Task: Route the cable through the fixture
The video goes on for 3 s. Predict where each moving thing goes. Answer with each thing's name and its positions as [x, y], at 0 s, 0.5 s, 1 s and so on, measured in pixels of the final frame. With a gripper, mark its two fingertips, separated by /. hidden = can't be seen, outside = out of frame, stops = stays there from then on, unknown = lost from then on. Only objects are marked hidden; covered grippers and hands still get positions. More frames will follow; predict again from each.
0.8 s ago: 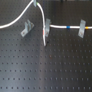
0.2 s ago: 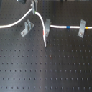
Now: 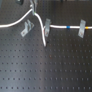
robot gripper: [33, 15]/[35, 14] [27, 15]/[29, 14] [26, 15]/[27, 14] [25, 15]/[26, 14] [24, 16]/[25, 15] [22, 13]/[24, 12] [23, 16]/[24, 15]

